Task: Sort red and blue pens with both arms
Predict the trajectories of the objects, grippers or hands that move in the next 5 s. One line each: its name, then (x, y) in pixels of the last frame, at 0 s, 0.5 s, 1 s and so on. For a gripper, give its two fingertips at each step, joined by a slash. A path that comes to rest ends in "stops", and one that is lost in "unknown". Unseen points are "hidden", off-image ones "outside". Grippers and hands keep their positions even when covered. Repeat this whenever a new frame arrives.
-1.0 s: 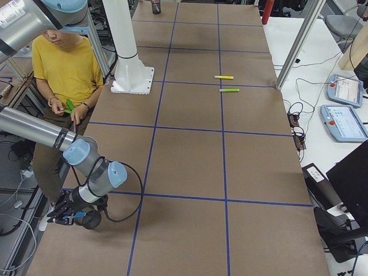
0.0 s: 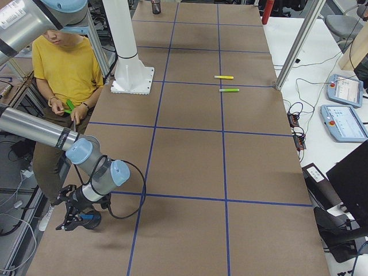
robot's right gripper: (58, 205)/(62, 227) (97, 198)/(105, 217) (148, 181)/(158, 198) (184, 154)/(191, 172) (214, 152)/(219, 169) (216, 163)/(219, 181) (206, 171)/(206, 191) (206, 169)/(205, 189) stops

